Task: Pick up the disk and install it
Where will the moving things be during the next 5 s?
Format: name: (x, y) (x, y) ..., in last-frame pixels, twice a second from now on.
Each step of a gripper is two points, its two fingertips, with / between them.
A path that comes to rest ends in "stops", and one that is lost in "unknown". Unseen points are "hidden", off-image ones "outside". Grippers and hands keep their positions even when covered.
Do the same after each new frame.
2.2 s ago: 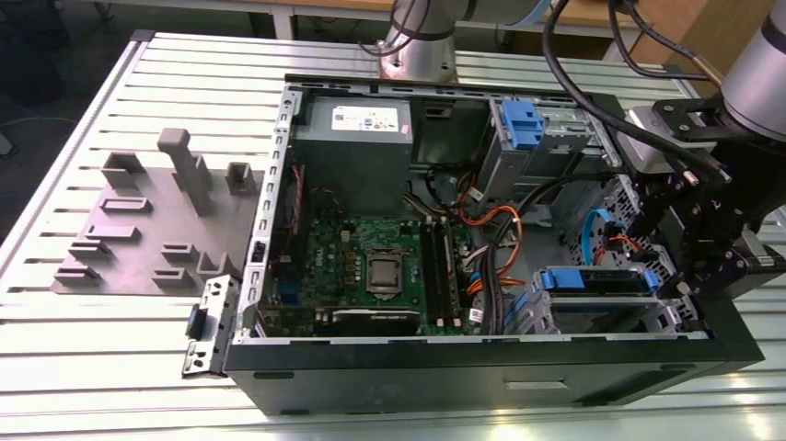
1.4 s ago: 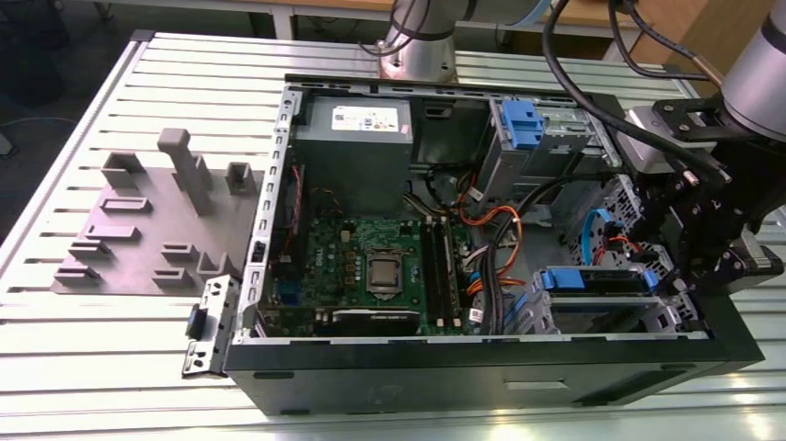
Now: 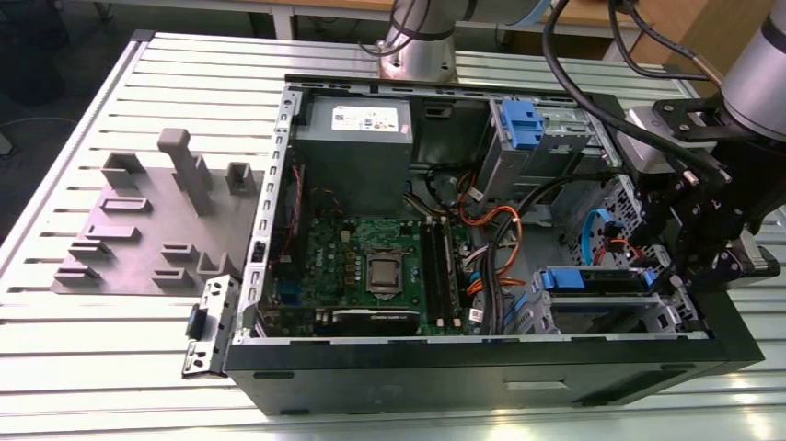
black robot gripper: (632, 243)/(651, 289) (632, 243)/(650, 284) (632, 243)/(649, 279) (632, 244)/(648, 276) stops

